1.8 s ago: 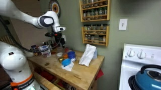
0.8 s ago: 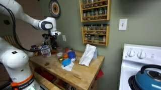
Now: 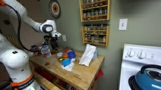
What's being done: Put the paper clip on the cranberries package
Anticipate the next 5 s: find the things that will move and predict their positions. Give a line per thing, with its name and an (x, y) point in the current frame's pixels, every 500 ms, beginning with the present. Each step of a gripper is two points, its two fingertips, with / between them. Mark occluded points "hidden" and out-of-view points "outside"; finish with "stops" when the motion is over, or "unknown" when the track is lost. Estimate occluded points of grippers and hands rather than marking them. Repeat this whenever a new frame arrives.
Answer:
small black paper clip: (61, 57) (61, 57) (61, 57) (61, 57) (61, 57) (61, 57) (61, 57) (61, 57) (62, 56) (59, 55) (53, 47)
gripper: (57, 50)/(55, 47) (58, 53)/(57, 50) (58, 56)/(58, 53) (60, 57)/(60, 54) (61, 57)/(61, 55) (61, 58)/(61, 55) (62, 58)/(62, 56) (62, 57)/(62, 56) (62, 57)/(62, 56) (61, 55)/(61, 54) (53, 47)/(53, 46)

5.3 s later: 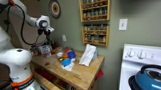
small black paper clip: (49, 42) (47, 42) (42, 42) (43, 42) (44, 43) (44, 43) (44, 44) (45, 46) stops
gripper: (49, 43)/(49, 42) (48, 42)/(47, 41) (43, 41)/(43, 40) (44, 42)/(44, 42) (45, 43)/(45, 43) (45, 43)/(45, 43) (45, 44)/(45, 43) (45, 44)/(45, 44) (45, 45)/(45, 44) (45, 44)/(46, 43) (45, 40)/(46, 39)

